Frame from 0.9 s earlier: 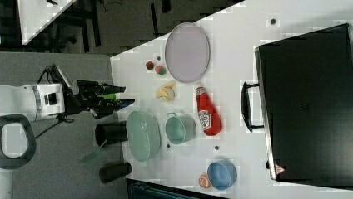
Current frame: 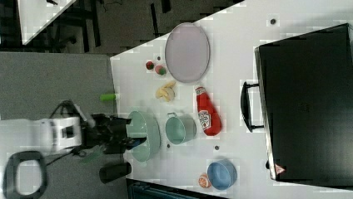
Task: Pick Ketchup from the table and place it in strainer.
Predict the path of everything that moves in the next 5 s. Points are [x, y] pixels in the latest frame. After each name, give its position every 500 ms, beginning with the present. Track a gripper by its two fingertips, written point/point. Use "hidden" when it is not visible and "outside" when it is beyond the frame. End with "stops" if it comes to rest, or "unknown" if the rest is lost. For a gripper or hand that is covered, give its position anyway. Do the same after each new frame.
red ketchup bottle: [207, 112] [207, 112] [207, 112] [206, 110] [205, 108] [203, 106] [185, 103] [155, 106] [131, 118] [117, 129] [123, 135]
black robot gripper: [146, 139]/[131, 120] [169, 131]/[157, 121] [190, 123]/[181, 121] [200, 119]/[191, 117] [209, 117]/[199, 115] [212, 114]/[201, 113] [193, 112]/[182, 111] [163, 115]/[153, 114] [137, 127]/[130, 124] [123, 137]/[117, 134] [127, 144]/[122, 141]

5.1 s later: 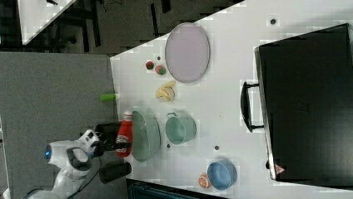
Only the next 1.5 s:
red ketchup bottle: [125, 137] [131, 138] [137, 139] [144, 141]
black robot gripper: [129, 145]/[123, 142] [127, 131]/[119, 125] [126, 118]/[115, 107] [125, 104]/[110, 89]

